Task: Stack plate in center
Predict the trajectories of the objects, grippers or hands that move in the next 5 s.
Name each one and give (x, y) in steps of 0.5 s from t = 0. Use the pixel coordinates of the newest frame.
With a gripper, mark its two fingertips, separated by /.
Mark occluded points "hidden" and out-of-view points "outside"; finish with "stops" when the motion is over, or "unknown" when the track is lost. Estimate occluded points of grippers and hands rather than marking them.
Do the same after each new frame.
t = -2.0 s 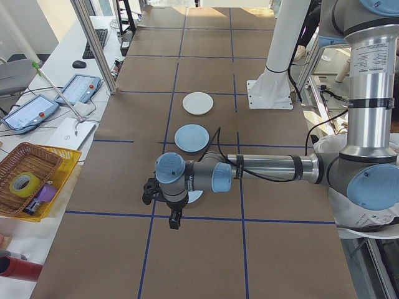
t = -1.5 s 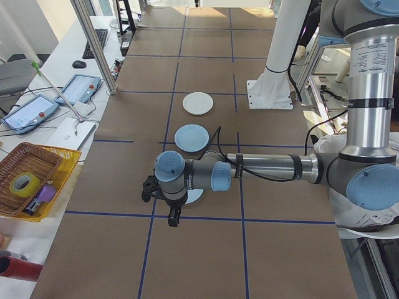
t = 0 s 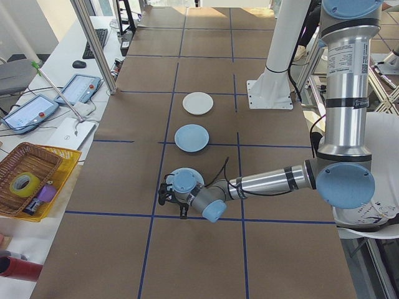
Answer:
light blue plate: (185, 186) (185, 186) (187, 182) (190, 176) (193, 169) (192, 154) (191, 139) stops
black robot gripper: (183, 218)/(184, 214) (184, 217)/(185, 213) (185, 212)/(186, 208) (186, 206)/(187, 202) (186, 199)/(188, 195) (190, 179)/(191, 175) (193, 159)/(195, 155) (194, 153)/(195, 149) (197, 135)/(198, 132) (200, 113)/(201, 110) (201, 113)/(202, 109)

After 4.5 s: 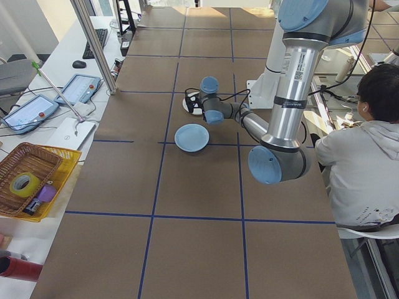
white plate: (198, 103) (198, 103) (198, 103) (199, 101) (198, 104) (196, 115) (193, 126) (192, 132) (191, 136) stops
black robot gripper: (199, 113)/(201, 110) (201, 113)/(202, 109) (202, 112)/(203, 109) (202, 111)/(203, 107) (199, 115)/(200, 112) (194, 128)/(195, 125) (189, 141)/(190, 138) (187, 148)/(188, 145) (185, 155)/(186, 152) (177, 175)/(178, 171) (169, 194)/(171, 190)

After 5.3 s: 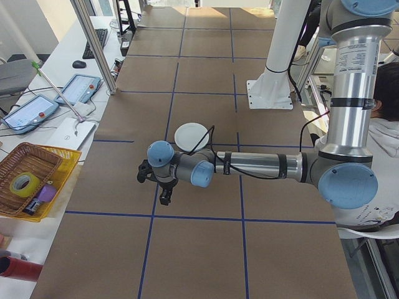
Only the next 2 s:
black robot gripper: (165, 205)/(166, 201) (161, 223)/(164, 218) stops

